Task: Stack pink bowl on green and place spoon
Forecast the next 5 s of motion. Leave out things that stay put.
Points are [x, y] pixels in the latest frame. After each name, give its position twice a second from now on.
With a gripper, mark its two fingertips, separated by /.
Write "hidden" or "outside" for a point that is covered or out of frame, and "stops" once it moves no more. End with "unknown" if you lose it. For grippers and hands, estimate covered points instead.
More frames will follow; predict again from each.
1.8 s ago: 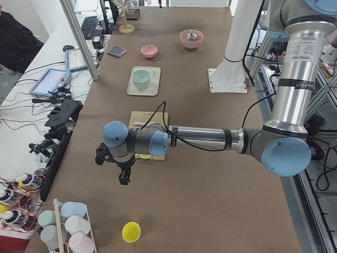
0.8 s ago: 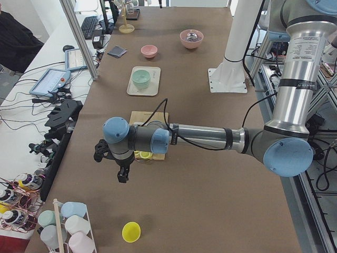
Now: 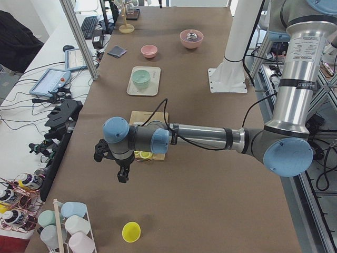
robot's left gripper: [127, 179]/[132, 160] [127, 179]/[132, 160] [127, 179]/[132, 160] [124, 172]/[130, 154] [115, 152]/[123, 136] [118, 140]/[125, 125] [120, 141]/[126, 126] [122, 138]/[128, 124] [122, 138]/[128, 124] [122, 138]/[128, 124] [122, 135]/[128, 121]
robot's right gripper: [161, 8]/[161, 4] [161, 8]/[161, 4] [162, 8]/[161, 4] [159, 7]/[159, 4] [155, 8]/[153, 4] [152, 10]/[149, 7] [151, 25]/[149, 22] [150, 38]/[149, 35] [150, 46]/[150, 43] [151, 47]/[151, 46] [147, 45]/[147, 45]

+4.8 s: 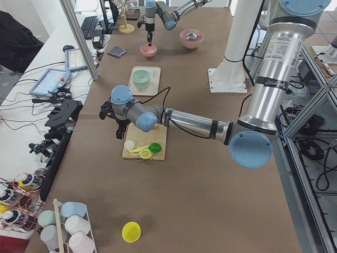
small pink bowl: [148, 50] [145, 49] [141, 47] [138, 46] [138, 48] [139, 51] [140, 55] [141, 58] [140, 62] [140, 66] [139, 70]
white spoon: hidden hidden hidden [146, 124] [146, 124] [146, 124] [144, 120] [142, 114] stops
robot's left gripper: [122, 137]/[128, 123] [126, 130]/[130, 117] [135, 125]/[139, 114] [137, 127]/[141, 118] [138, 127]/[141, 121] [139, 127]/[141, 122] [142, 124]/[142, 122] [136, 115]/[136, 112] [134, 111]/[134, 109] stops
robot's right gripper: [149, 46]/[149, 45] [145, 44]/[145, 44] [143, 44]/[143, 43] [140, 43]/[140, 43] [141, 46]/[141, 46] [142, 47]/[142, 47] [142, 49]/[142, 49] [142, 54]/[142, 54] [142, 63]/[142, 63] [141, 67]/[141, 67] [141, 67]/[141, 67]

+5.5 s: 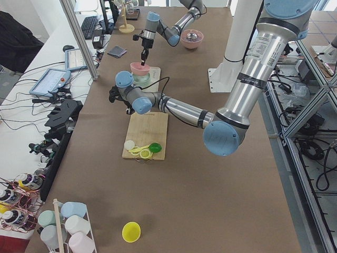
white spoon: [140, 112] [140, 112] [140, 113] [139, 100] [137, 84] [138, 76] [138, 69] [138, 71] [137, 73] stops
robot's left gripper: [133, 112]/[134, 110] [133, 113]/[134, 110] [133, 113]/[134, 110] [133, 110]/[133, 108] [132, 87]/[132, 84] [135, 75]/[135, 73] [134, 70]/[135, 68] [133, 67]/[134, 65] [132, 66]/[133, 63] [129, 69]/[133, 59] [125, 77]/[130, 66]
robot's right gripper: [142, 66]/[142, 65] [142, 65]/[142, 65] [141, 66]/[142, 66] [139, 65]/[143, 64] [138, 57]/[142, 55] [141, 47]/[143, 46] [141, 46]/[143, 44] [141, 46]/[143, 44] [141, 46]/[143, 44] [140, 44]/[142, 43] [140, 30]/[141, 28]

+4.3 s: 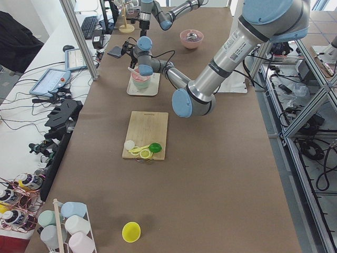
robot's left gripper: [130, 68]/[133, 60] [127, 71]/[132, 60] [122, 89]/[127, 78] [116, 119]/[124, 106] [118, 141]/[125, 127] [116, 148]/[123, 133] [120, 160]/[129, 145] [129, 180]/[137, 164] [133, 181]/[140, 164] [134, 180]/[140, 163] [131, 180]/[138, 163]
robot's right gripper: [141, 46]/[143, 44] [138, 37]/[140, 36] [145, 24]/[145, 21] [154, 15]/[152, 12] [158, 14]/[156, 10] [158, 13]/[156, 8] [163, 10]/[162, 5] stops

